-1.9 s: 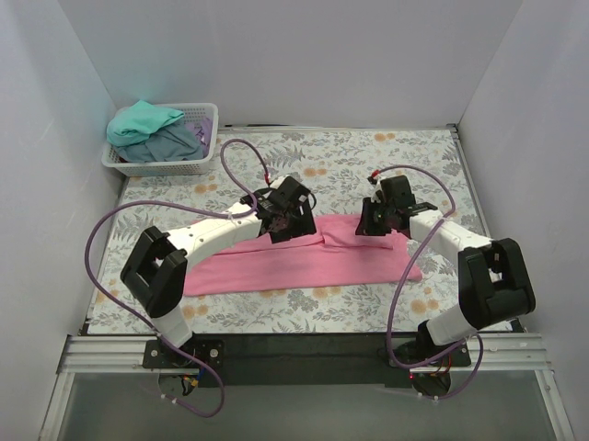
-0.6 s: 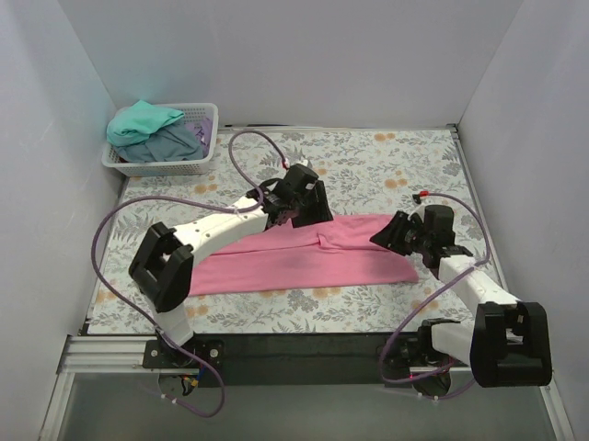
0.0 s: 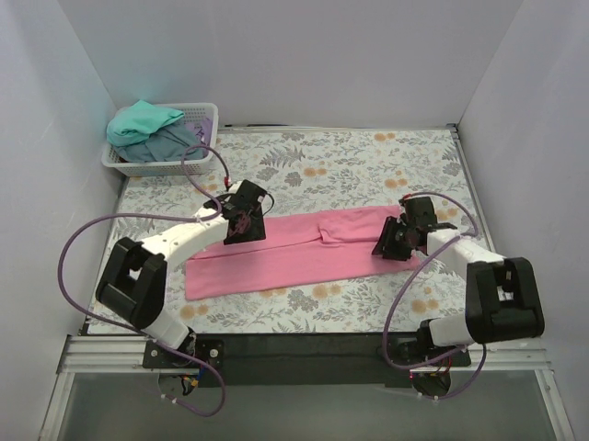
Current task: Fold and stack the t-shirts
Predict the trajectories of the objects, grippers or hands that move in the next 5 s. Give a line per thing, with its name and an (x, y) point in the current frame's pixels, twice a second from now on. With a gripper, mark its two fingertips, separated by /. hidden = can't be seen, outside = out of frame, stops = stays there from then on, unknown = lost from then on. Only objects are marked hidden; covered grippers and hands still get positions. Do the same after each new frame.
pink t-shirt: (302, 251) (307, 242) (312, 233) (322, 233) (339, 245) (339, 245) (336, 241) (329, 230) stops
robot's left gripper: (236, 240)/(257, 237) (219, 238)/(239, 234) (213, 233)/(233, 227) (208, 228)/(228, 221) (209, 228)/(229, 222) (211, 229)/(231, 223) (212, 230)/(232, 224) (215, 232)/(234, 227) (231, 245)/(252, 240) (262, 283)/(285, 280) (266, 299)/(288, 296)
robot's right gripper: (374, 252)/(384, 255) (374, 175)/(383, 177) (287, 210)/(294, 208) (271, 266)/(278, 263) (327, 293)/(335, 287) (353, 191)/(364, 191) (340, 187)/(349, 188) (319, 174)/(327, 174) (349, 182)/(361, 181) (366, 301)/(377, 301) (364, 316)/(374, 316)

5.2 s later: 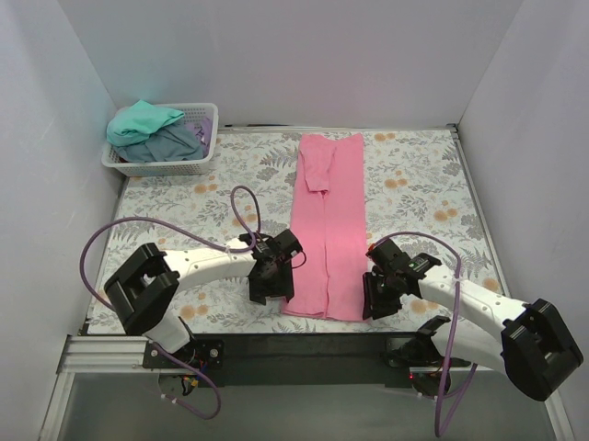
pink t-shirt: (328, 230) (328, 230) (327, 231) (324, 237) (321, 231) (320, 212) (320, 208) (320, 208) (320, 208) (319, 210) (317, 216)
robot's left gripper: (266, 303)/(288, 301) (271, 306)/(289, 305) (282, 309)/(288, 309) (280, 330)/(283, 330) (289, 282)/(292, 282) (283, 226)/(286, 226) (284, 210)/(287, 209) (274, 209)/(291, 205) (293, 245)/(299, 244) (291, 259)/(297, 258) (286, 262)/(291, 260)
robot's right gripper: (364, 317)/(371, 317) (365, 319)/(365, 319) (365, 319)/(365, 319) (366, 330)/(366, 330) (363, 272)/(363, 272) (361, 213)/(361, 213) (359, 204)/(359, 204) (354, 210)/(360, 209) (318, 225)/(320, 224) (308, 203)/(311, 202) (319, 191)/(323, 191)

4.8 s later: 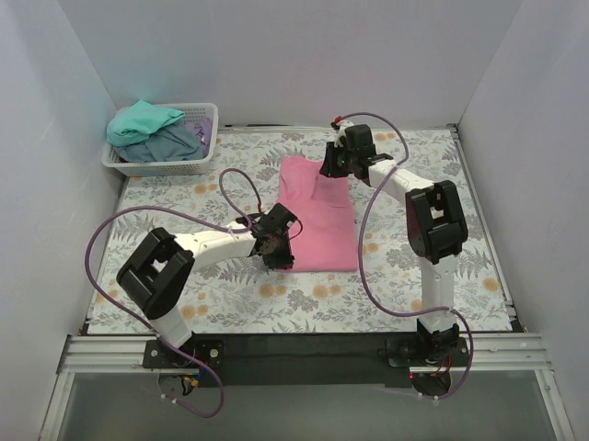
robot's left gripper: (286, 267)/(292, 266) (284, 250)/(289, 248) (282, 273)/(285, 270) (273, 266)/(278, 262) (269, 266)/(274, 262) (269, 266)/(274, 262) (266, 267)/(273, 262) (266, 255)/(288, 248) (263, 263)/(288, 258) (264, 266)/(288, 261) (264, 268)/(287, 263)
robot's right gripper: (320, 172)/(323, 172) (322, 243)/(326, 243) (339, 268)/(342, 270) (298, 256)/(300, 256) (300, 268)/(302, 269) (335, 263)/(337, 265) (341, 251)/(344, 252) (356, 261)/(367, 260) (352, 265)/(363, 263) (351, 270)/(362, 268) (352, 270)/(356, 269)

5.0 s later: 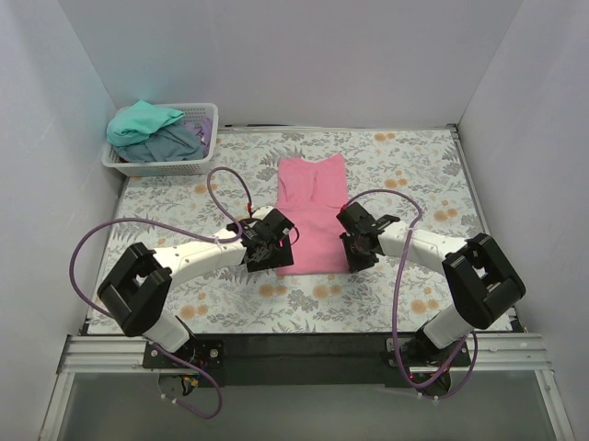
pink t-shirt: (315, 217) (315, 217) (315, 217) (314, 218) (309, 244) (299, 280) (296, 268) (293, 251) (293, 239) (291, 232) (288, 233)
robot's left gripper: (264, 268)/(287, 263) (268, 273)/(286, 270) (272, 273)/(286, 271) (282, 272)/(285, 272) (276, 293)/(279, 293) (265, 356)/(268, 356) (264, 305)/(267, 304) (256, 258)/(259, 256) (249, 233)/(252, 231) (249, 220)/(251, 219) (240, 230)/(245, 226)
robot's right gripper: (352, 270)/(356, 269) (353, 270)/(353, 270) (352, 270)/(352, 270) (352, 270)/(352, 270) (350, 289)/(350, 289) (358, 340)/(358, 340) (338, 271)/(338, 271) (325, 227)/(325, 227) (318, 199)/(318, 199) (315, 191)/(315, 191) (308, 194)/(313, 192)

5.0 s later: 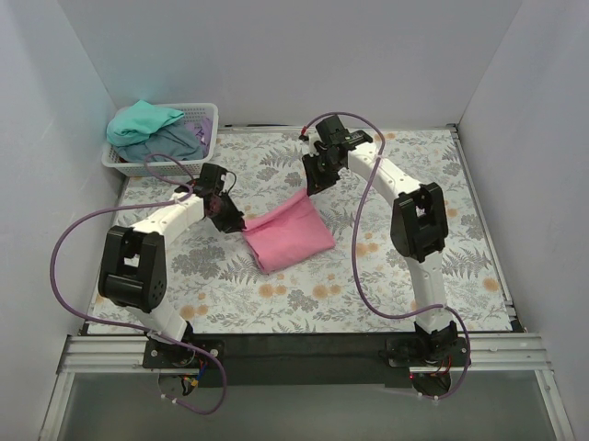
pink t-shirt: (288, 233) (285, 232) (284, 236) (284, 238) (282, 237) (278, 235) (277, 235) (277, 235) (277, 235) (277, 234) (302, 217)
robot's left gripper: (241, 230)/(245, 227) (252, 216)/(261, 210) (264, 266)/(266, 264) (256, 254)/(261, 250) (242, 235)/(245, 231) (234, 220)/(240, 213) (205, 207)/(214, 200) (195, 220)/(205, 213) (190, 219)/(200, 212) (183, 223)/(194, 214) (183, 223)/(195, 214)
robot's right gripper: (309, 194)/(313, 193) (311, 205)/(317, 204) (309, 242)/(313, 243) (302, 224)/(305, 225) (280, 203)/(282, 204) (295, 200)/(298, 201) (253, 238)/(256, 238) (244, 267)/(247, 269) (240, 249)/(248, 246) (246, 270)/(255, 261) (262, 254)/(262, 254)

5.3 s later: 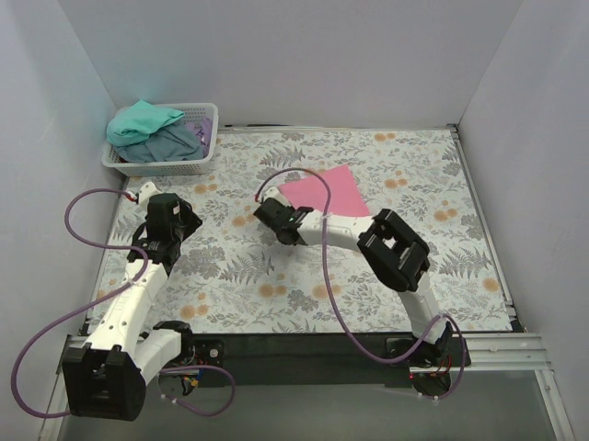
pink t-shirt: (324, 203) (382, 180) (417, 166) (417, 166) (417, 166) (417, 161) (419, 152) (421, 147) stops
robot's left gripper: (184, 224)/(195, 215) (186, 227)/(197, 218) (190, 229)/(201, 220) (190, 226)/(201, 218) (191, 227)/(202, 219) (193, 230)/(204, 221) (195, 233)/(205, 225) (195, 232)/(205, 224) (194, 224)/(206, 214) (182, 218)/(196, 207) (181, 246)/(201, 227)
robot's right gripper: (302, 228)/(302, 228) (368, 186)/(368, 186) (378, 184)/(387, 180) (401, 205)/(411, 212) (412, 194)/(416, 205) (413, 187)/(414, 190) (419, 172)/(419, 172) (417, 167)/(420, 180) (417, 189)/(429, 199) (414, 220)/(446, 221) (414, 232)/(447, 232)

